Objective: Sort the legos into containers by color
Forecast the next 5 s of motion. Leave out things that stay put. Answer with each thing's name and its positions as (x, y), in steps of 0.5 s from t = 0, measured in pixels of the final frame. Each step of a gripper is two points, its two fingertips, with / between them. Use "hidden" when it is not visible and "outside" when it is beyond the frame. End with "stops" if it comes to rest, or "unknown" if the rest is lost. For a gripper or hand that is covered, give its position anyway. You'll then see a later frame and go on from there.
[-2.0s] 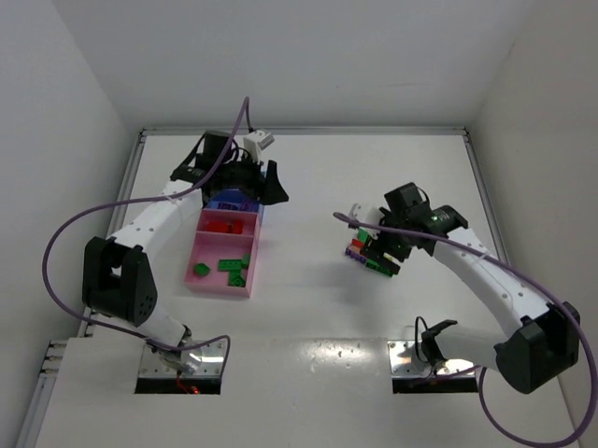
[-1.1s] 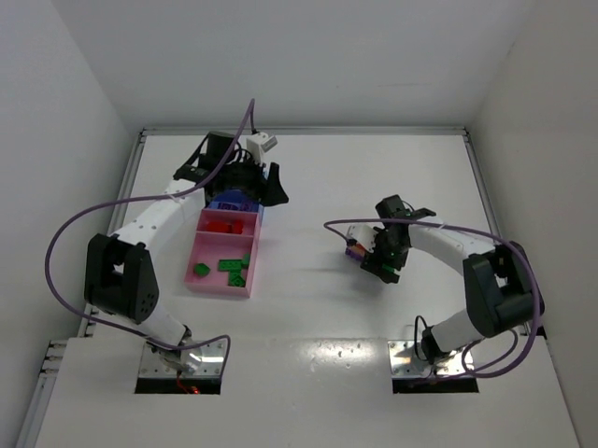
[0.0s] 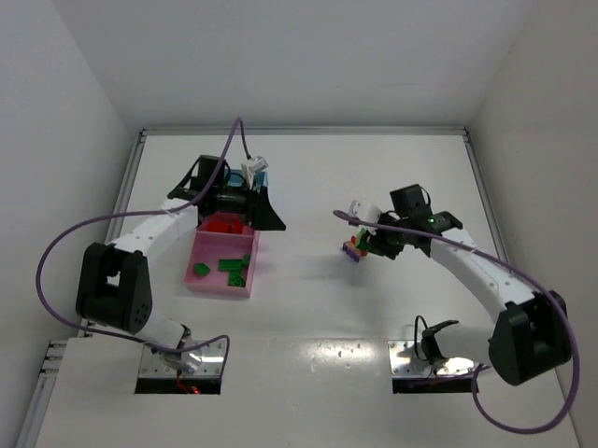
small green brick: (362, 243) (322, 207) (320, 202) (319, 200) (317, 198) (317, 198) hidden hidden (317, 234) (322, 243) (318, 242)
green sloped brick: (368, 245) (327, 208) (324, 203) (323, 201) (321, 199) (320, 199) (319, 198) hidden (329, 243) (335, 254) (338, 249)
lime green brick: (364, 238) (328, 203) (325, 198) (324, 196) (322, 195) (321, 194) (320, 194) (321, 208) (325, 229) (332, 239) (338, 234)
robot's left gripper: (278, 219)/(286, 227) (293, 207)/(300, 210) (303, 199)/(313, 202) (307, 201)/(318, 203) (313, 204)/(323, 206) (317, 205)/(324, 206) (319, 204)/(324, 205) (315, 214)/(320, 216) (318, 236)/(320, 240) (325, 244)/(324, 250) (324, 243)/(324, 249)
robot's right gripper: (375, 250)/(380, 237) (339, 216)/(345, 202) (339, 210)/(346, 197) (334, 206)/(341, 193) (332, 208)/(340, 194) (330, 209)/(337, 196) (330, 209)/(338, 195) (328, 217)/(343, 193) (328, 240)/(334, 218) (331, 243)/(332, 230) (334, 240)/(335, 235)

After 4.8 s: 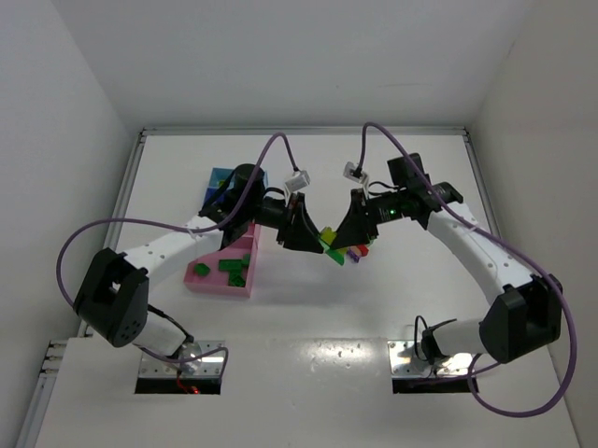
small green brick: (323, 245) (311, 238) hidden (223, 269) (220, 276) (217, 282) stops
green sloped brick: (335, 256) (342, 240) (344, 238) (345, 236) (333, 225) (319, 217) (314, 219) (309, 225) (271, 237) hidden (237, 255)
lime green brick: (334, 241) (343, 225) (344, 223) (345, 221) (335, 210) (322, 201) (315, 202) (317, 197) (325, 196) (327, 202) (308, 192)
robot's left gripper: (325, 243)/(324, 250) (311, 237)/(314, 243) (245, 221)/(254, 227) (215, 245)/(230, 259) (247, 223)/(259, 238) (294, 216)/(297, 227) (308, 205)/(309, 216) (312, 208)/(313, 213) (274, 214)/(279, 222) (217, 257)/(221, 267) (210, 245)/(221, 262)
robot's right gripper: (332, 243)/(332, 239) (339, 229)/(341, 224) (341, 225)/(344, 219) (342, 224)/(344, 219) (335, 215)/(337, 211) (317, 202)/(317, 200) (310, 204)/(310, 202) (311, 204)/(311, 202) (322, 198)/(324, 194) (324, 205)/(326, 201) (317, 201)/(320, 196)

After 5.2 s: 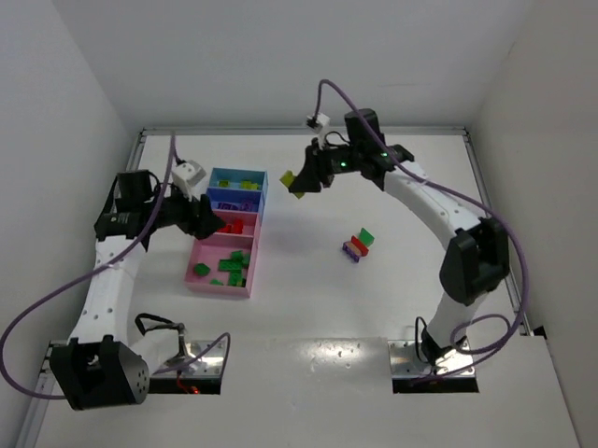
lime green brick: (292, 184) (278, 183) (263, 183) (249, 183) hidden hidden hidden hidden hidden hidden (249, 185)
red brick: (360, 245) hidden hidden hidden hidden (360, 245) (360, 246) (360, 247) (359, 247) (342, 270) (325, 294)
purple and tan brick: (352, 252) (352, 252) (352, 252) (352, 252) (352, 252) (352, 252) (352, 252) (352, 252) (351, 251) (342, 274) (334, 299)
robot's left gripper: (210, 210)/(225, 223) (203, 177)/(218, 184) (188, 170)/(202, 175) (187, 169)/(202, 175) (202, 175)/(213, 180) (260, 192)/(271, 199) (271, 192)/(283, 200) (271, 193)/(283, 199) (271, 193)/(283, 199) (270, 193)/(283, 199) (269, 226)/(278, 232)
robot's right gripper: (289, 188)/(293, 183) (244, 175)/(250, 168) (249, 179)/(255, 172) (242, 185)/(257, 168) (275, 155)/(294, 136) (382, 241)/(387, 217) (382, 247)/(372, 225) (373, 250)/(361, 230) (368, 251)/(356, 233) (363, 251)/(357, 242) (340, 236)/(340, 224)

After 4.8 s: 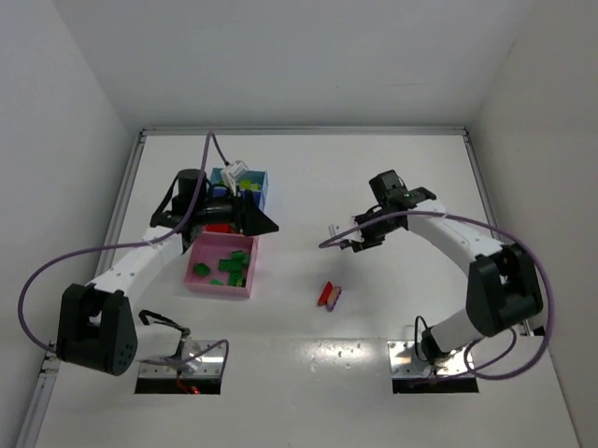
green rectangular brick: hidden (307, 198) (298, 188) (290, 186) (286, 188) (285, 189) hidden hidden hidden (210, 256) (210, 256)
green square brick: hidden (305, 192) (295, 183) hidden hidden hidden hidden (282, 203) (277, 214) (255, 246) hidden
robot's left gripper: (268, 221)/(278, 226) (271, 214)/(280, 222) (268, 200)/(285, 206) (275, 184)/(292, 189) (277, 184)/(293, 188) (280, 186)/(289, 187) (270, 210)/(279, 215) (222, 224)/(231, 234) (202, 263)/(209, 275) (178, 233)/(198, 248) (141, 197)/(175, 198)
robot's right gripper: (355, 245)/(350, 234) (310, 199)/(316, 194) (290, 175)/(298, 177) (286, 173)/(295, 176) (277, 175)/(287, 178) (279, 173)/(289, 177) (310, 148)/(320, 151) (294, 189)/(302, 184) (273, 217)/(278, 208) (262, 233)/(265, 223) (225, 269)/(226, 258)

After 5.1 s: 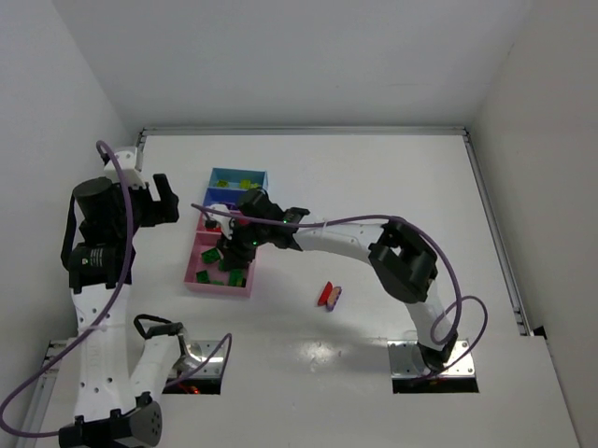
robot's left gripper: (141, 198)/(176, 196) (164, 197)/(195, 198) (222, 197)/(243, 211) (289, 239)/(289, 265) (324, 260)/(316, 287) (342, 270)/(334, 299) (340, 287)/(330, 314) (340, 284)/(330, 311) (341, 278)/(332, 305) stops
robot's right gripper: (223, 266)/(225, 257) (226, 261)/(233, 235) (335, 227)/(344, 198) (380, 267)/(393, 237) (426, 271)/(451, 252) (438, 282)/(466, 269) (439, 278)/(469, 267) (437, 281)/(466, 271) stops

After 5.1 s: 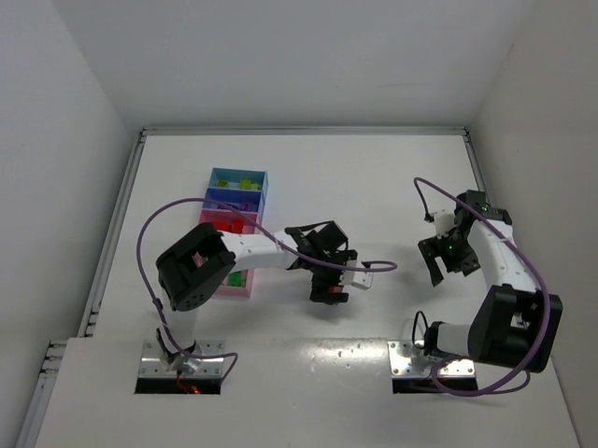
red brick: (331, 288) hidden hidden (332, 240) (326, 225) (327, 223) (329, 223) (329, 223) (331, 221) (324, 239) (313, 266)
purple and tan brick: (338, 289) (341, 287) (338, 280) (344, 246) (340, 229) (342, 227) (343, 228) (344, 227) (345, 225) (349, 215) (355, 199)
robot's left gripper: (339, 275)/(332, 303) (339, 279)/(335, 299) (336, 271)/(335, 291) (339, 235)/(345, 254) (333, 221)/(342, 238) (336, 220)/(345, 237) (337, 220)/(346, 237) (336, 218)/(345, 236) (337, 214)/(346, 233) (333, 230)/(341, 249) (302, 212)/(316, 229)
robot's right gripper: (435, 283)/(463, 274) (434, 283)/(463, 273) (422, 271)/(447, 261) (384, 235)/(397, 233) (353, 219)/(364, 227) (340, 219)/(350, 225) (335, 222)/(341, 225) (336, 222)/(340, 225) (339, 219)/(343, 222) (344, 213)/(347, 216) (353, 217)/(359, 216)

